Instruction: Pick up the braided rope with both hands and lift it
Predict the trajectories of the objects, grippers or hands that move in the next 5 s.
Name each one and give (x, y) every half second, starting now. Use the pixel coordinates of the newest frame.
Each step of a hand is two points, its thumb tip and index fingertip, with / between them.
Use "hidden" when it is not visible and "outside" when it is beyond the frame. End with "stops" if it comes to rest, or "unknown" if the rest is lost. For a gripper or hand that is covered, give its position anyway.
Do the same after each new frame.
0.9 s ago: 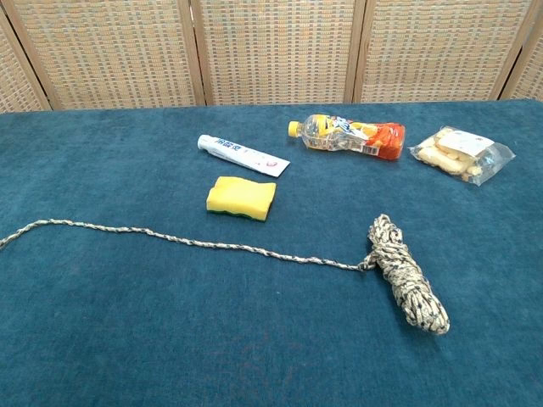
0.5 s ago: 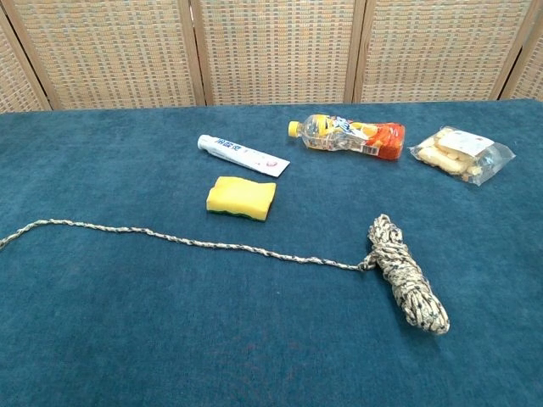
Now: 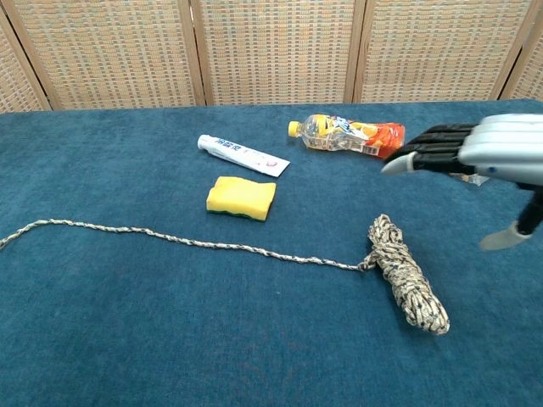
beige braided rope: (389, 270) (389, 270) (397, 272) (404, 275) (419, 257) (423, 263) (422, 269) (424, 272) (426, 275) (412, 258) (375, 187)
left robot hand: outside outside outside outside (0, 195)/(19, 149) (67, 223)/(85, 186) (97, 231)/(106, 211) (109, 231)/(114, 220) (115, 230)/(118, 224) (107, 216)/(109, 210) (92, 195)/(95, 190)
right robot hand: (481, 245)/(383, 172) (428, 262)/(338, 243) (423, 268)/(378, 259) (426, 265)/(392, 257) (449, 251)/(412, 234) (457, 257)/(419, 237) (455, 261)/(417, 242) (457, 264)/(420, 245) (460, 266)/(422, 247) (446, 253)/(406, 230) (410, 189)/(380, 158)

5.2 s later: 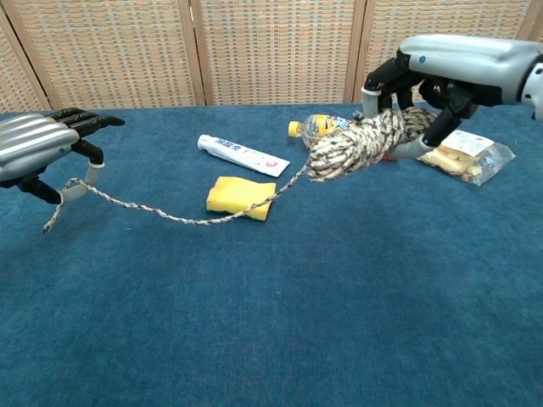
beige braided rope: (356, 147) (305, 71) (293, 83) (278, 113) (253, 141) (227, 165) (227, 160) (226, 107) (235, 42) (258, 17) (270, 8)
left robot hand: (86, 188)/(89, 184) (75, 178)/(78, 173) (91, 154)/(95, 149) (129, 72)/(132, 64) (169, 8)/(170, 0) (212, 0)/(216, 0) (194, 0)/(197, 0) (151, 32)/(152, 29) (137, 96)/(136, 89) (133, 137)/(133, 130) (127, 161)/(126, 154)
right robot hand: (392, 153)/(371, 118) (334, 84)/(337, 44) (316, 94)/(322, 58) (303, 124)/(308, 89) (277, 157)/(279, 124) (247, 181)/(244, 148) (249, 178)/(246, 146) (247, 129)/(249, 97) (251, 67)/(261, 37) (273, 37)/(280, 6) (286, 24)/(291, 0)

